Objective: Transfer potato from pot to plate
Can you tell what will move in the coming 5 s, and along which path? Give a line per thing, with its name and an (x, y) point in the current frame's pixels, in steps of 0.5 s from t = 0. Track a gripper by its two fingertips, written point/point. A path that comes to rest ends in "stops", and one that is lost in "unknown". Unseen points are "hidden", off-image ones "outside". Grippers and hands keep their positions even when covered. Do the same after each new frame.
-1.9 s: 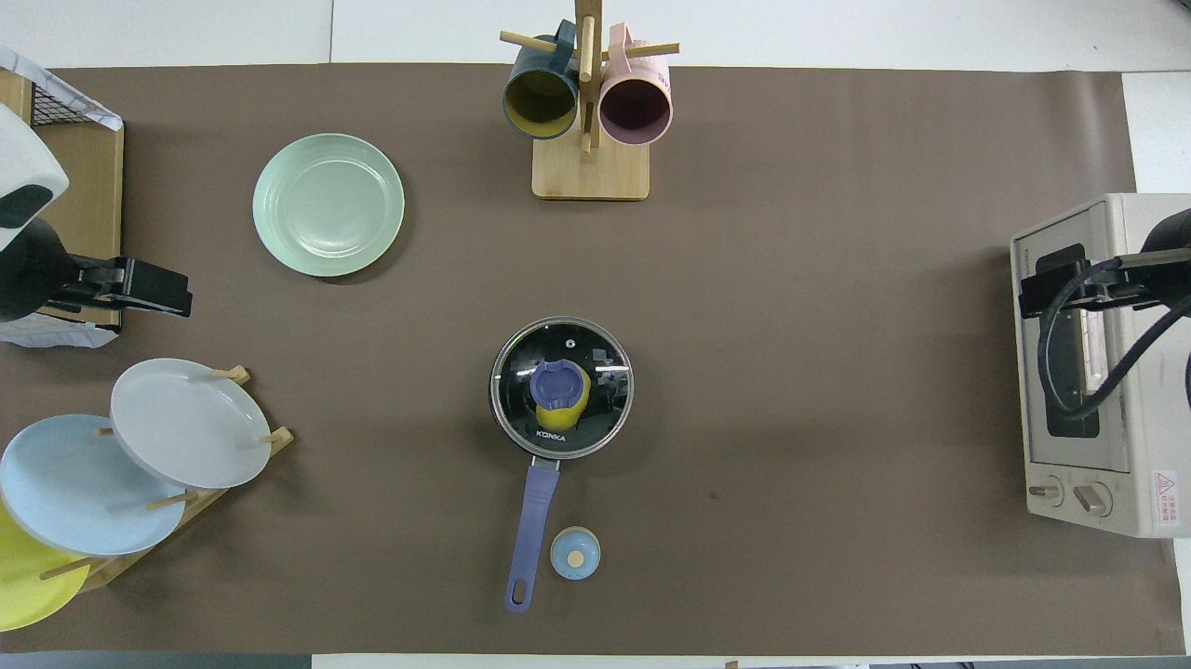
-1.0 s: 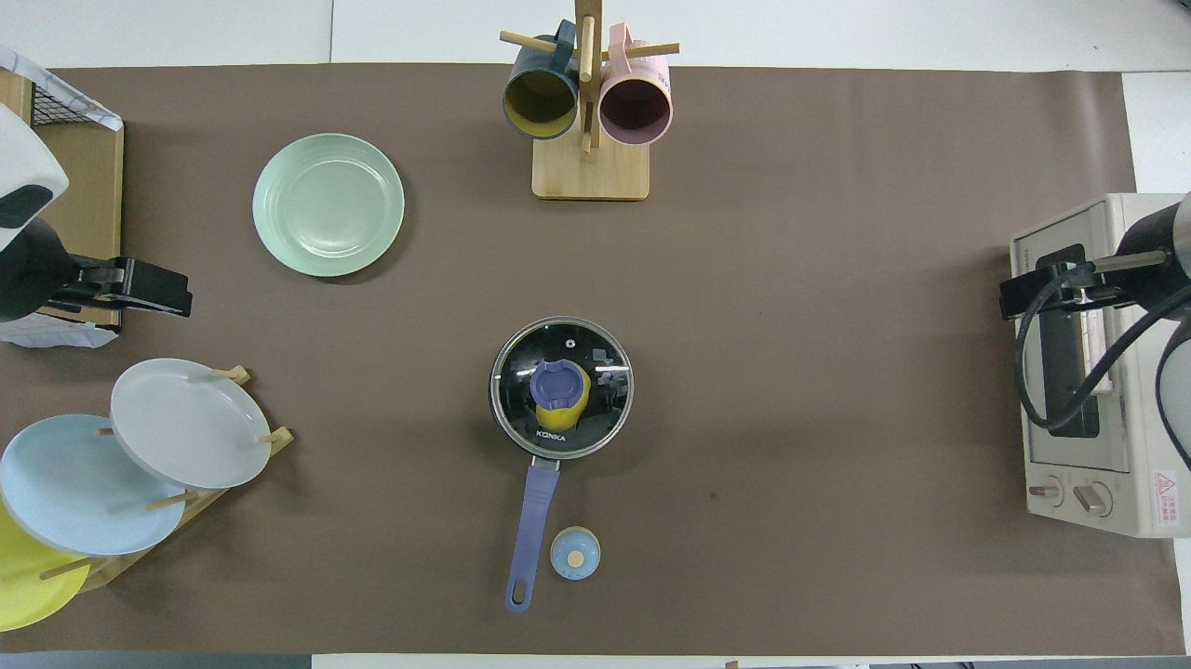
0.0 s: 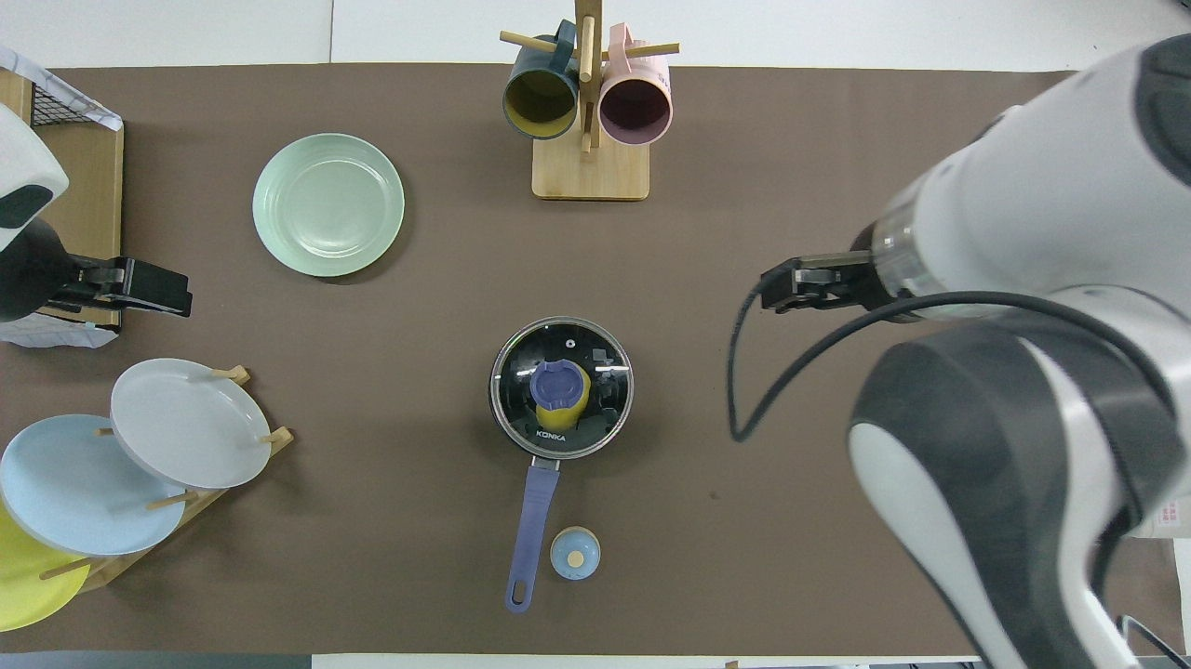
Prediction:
glass lid with blue knob: (562, 387) (562, 387) (562, 387) (562, 387) (562, 387) (565, 380) (600, 346) (682, 286) (813, 286) (881, 319) (897, 346)
robot's left gripper: (173, 299)/(66, 296) (173, 299)/(67, 296) (173, 299)/(67, 296) (173, 299)/(66, 296) (188, 305)/(83, 300) (198, 316)/(95, 311) (216, 316)/(114, 308) (341, 331)/(243, 332) (499, 370)/(415, 380) (575, 387)/(502, 397) (590, 396)/(522, 404)
robot's right gripper: (835, 300)/(738, 301) (645, 331)/(556, 328) (610, 361)/(527, 365) (591, 371)/(515, 380) (592, 378)/(520, 388) (582, 381)/(532, 387) (614, 347)/(559, 354) (752, 266)/(697, 274) (854, 273)/(802, 286) (910, 303)/(862, 316) (927, 336)/(883, 350)

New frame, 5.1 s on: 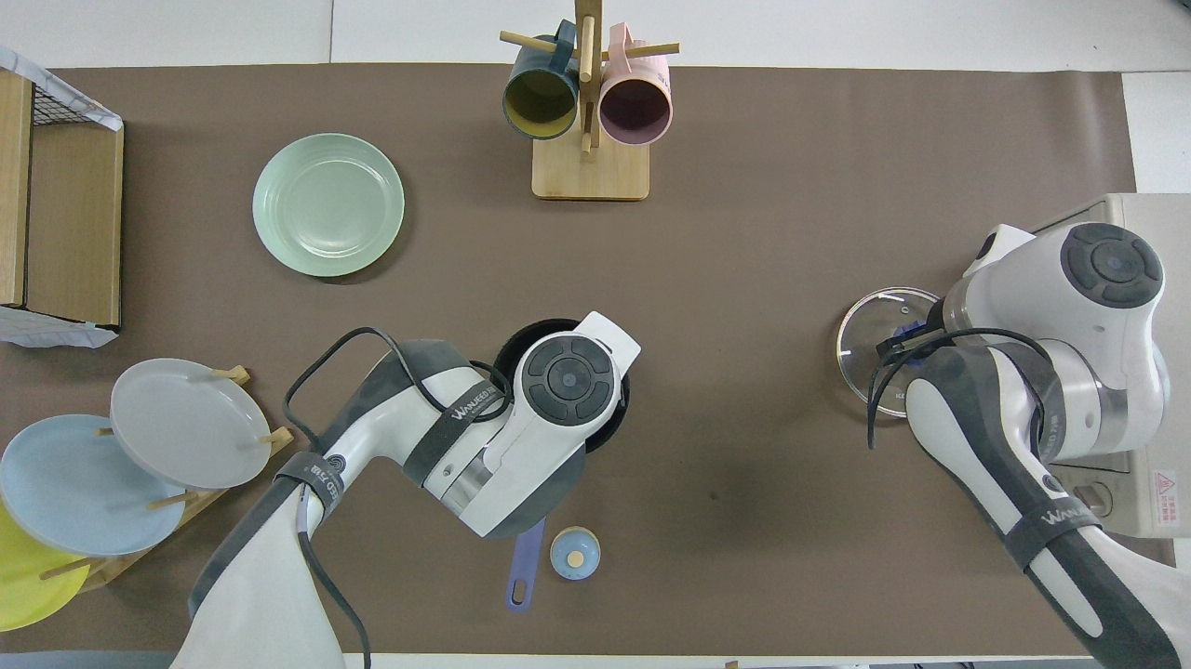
yellow potato: hidden hidden hidden hidden hidden hidden (335, 219) (315, 201) (331, 217) stops
robot's left gripper: (590, 396)/(523, 404) (591, 395)/(524, 403) (590, 395)/(523, 403) (577, 397)/(532, 403) (577, 386)/(531, 392) (533, 333)/(479, 344) (366, 226)/(310, 236) (331, 203)/(285, 208) (347, 220)/(303, 224) (342, 223)/(293, 228) (301, 203)/(230, 213)
robot's right gripper: (932, 341)/(887, 355) (932, 344)/(884, 359) (946, 329)/(880, 350) (1015, 287)/(935, 311) (1081, 288)/(988, 309) (1089, 300)/(991, 320) (1107, 301)/(1007, 318) (1122, 298)/(1020, 314) (1151, 296)/(1047, 308) stops

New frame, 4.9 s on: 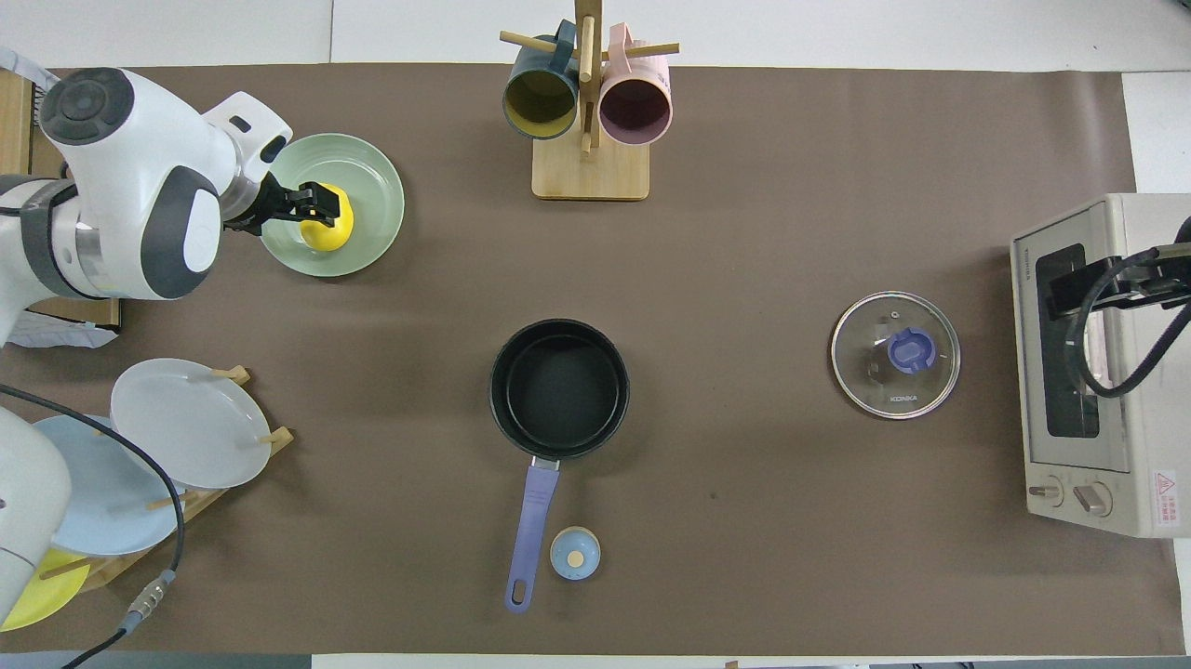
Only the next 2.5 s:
robot's left gripper: (317, 210)/(249, 219) (238, 196)/(152, 209) (160, 254)/(55, 263) (153, 297)/(48, 298) (135, 304)/(26, 313) (149, 318)/(43, 316)

